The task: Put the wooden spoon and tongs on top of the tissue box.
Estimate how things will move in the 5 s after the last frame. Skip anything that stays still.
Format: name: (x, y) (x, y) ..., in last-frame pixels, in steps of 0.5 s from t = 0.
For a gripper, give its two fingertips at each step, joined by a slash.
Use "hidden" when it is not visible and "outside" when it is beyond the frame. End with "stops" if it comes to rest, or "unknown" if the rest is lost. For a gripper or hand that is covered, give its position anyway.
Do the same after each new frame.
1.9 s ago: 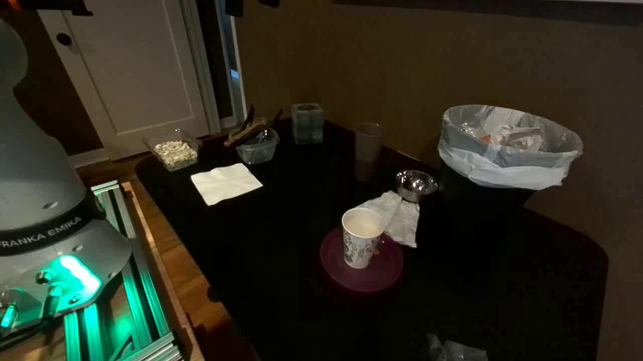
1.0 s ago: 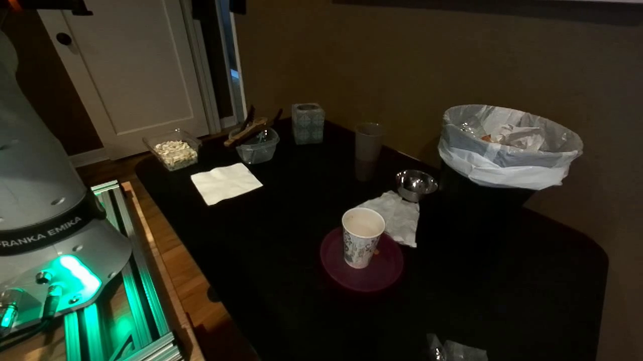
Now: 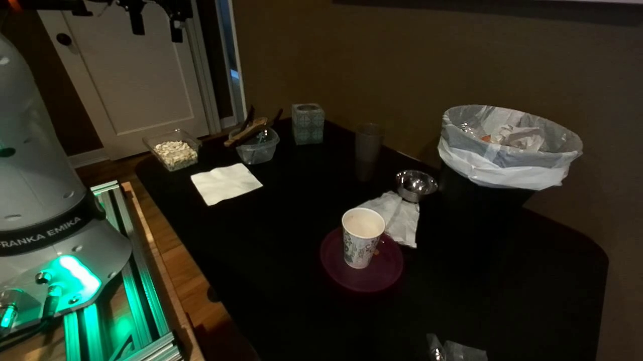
gripper: (179, 43)/(143, 36) (197, 65)/(167, 61) (227, 72)/(201, 70) (240, 86)/(214, 84) (248, 108)/(224, 105) (248, 111)/(224, 108) (251, 129)/(227, 125) (261, 124)/(237, 120) (272, 129)/(249, 125) (267, 132)/(243, 128) (266, 137)/(241, 131)

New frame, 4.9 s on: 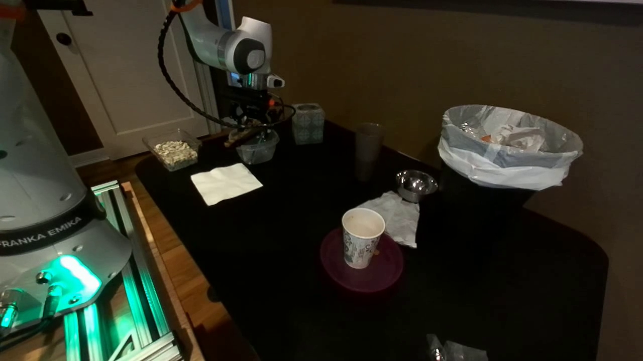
gripper: (266, 136)/(241, 131) (260, 136)/(235, 129) (253, 130)/(228, 123) (255, 132)/(230, 125) (258, 132)/(234, 126) (264, 135)/(239, 129) (264, 136)/(239, 131) (260, 137)/(235, 131) (259, 136)/(234, 130) (258, 132)/(234, 126) (255, 136)/(230, 130)

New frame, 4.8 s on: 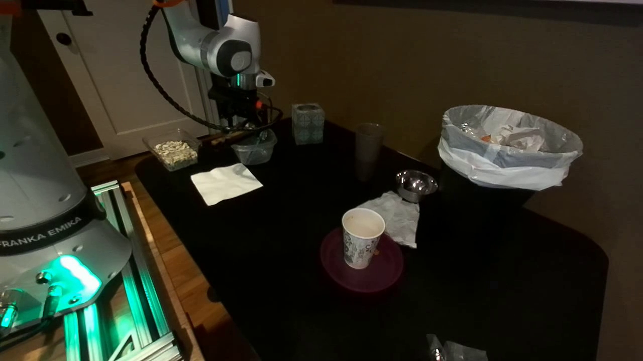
gripper: (257, 135)/(233, 129) (251, 136)/(227, 129) (251, 137)/(226, 131) (250, 138)/(226, 132) (251, 134)/(227, 128) (257, 134)/(233, 129) (258, 136)/(234, 130) (256, 136)/(232, 130) (255, 137)/(231, 130) (253, 142)/(230, 135) (247, 144)/(233, 139)

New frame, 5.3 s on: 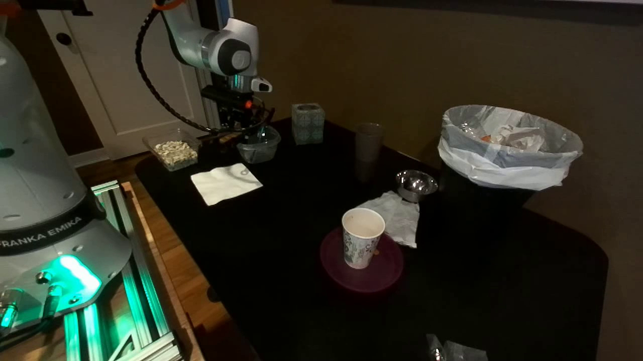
wooden spoon: (240, 131) (241, 125) (240, 113) (242, 105) (244, 99) (248, 94) (254, 89) (260, 84) (276, 82) (289, 81) (300, 81)
black-tipped tongs: (240, 130) (240, 124) (239, 112) (241, 104) (243, 98) (247, 93) (254, 87) (260, 82) (275, 78) (287, 77) (297, 77)
gripper: (245, 143)/(235, 139) (244, 136)/(234, 132) (245, 119)/(235, 114) (248, 115)/(239, 110) (253, 108)/(244, 102) (250, 97)/(242, 89) (252, 88)/(244, 80) (255, 81)/(246, 73) (260, 72)/(250, 65) (276, 71)/(267, 65) (283, 76)/(274, 71)

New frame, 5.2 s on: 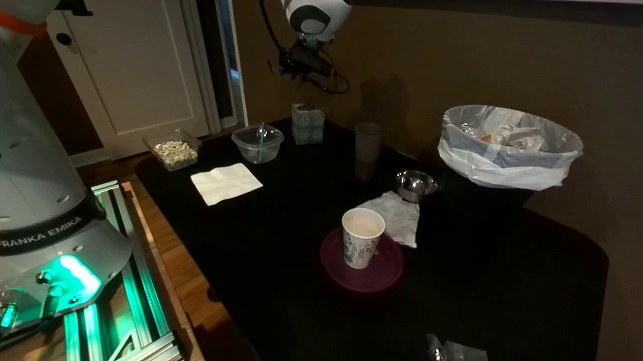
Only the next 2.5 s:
wooden spoon: (306, 80) (316, 84) (320, 91) (326, 101) (328, 107) (328, 110)
black-tipped tongs: (302, 77) (312, 81) (316, 88) (322, 98) (324, 104) (323, 107)
gripper: (292, 78)/(282, 74) (298, 80)/(289, 77) (306, 89)/(297, 86) (316, 99)/(308, 97) (316, 108)/(308, 105) (317, 112)/(304, 107)

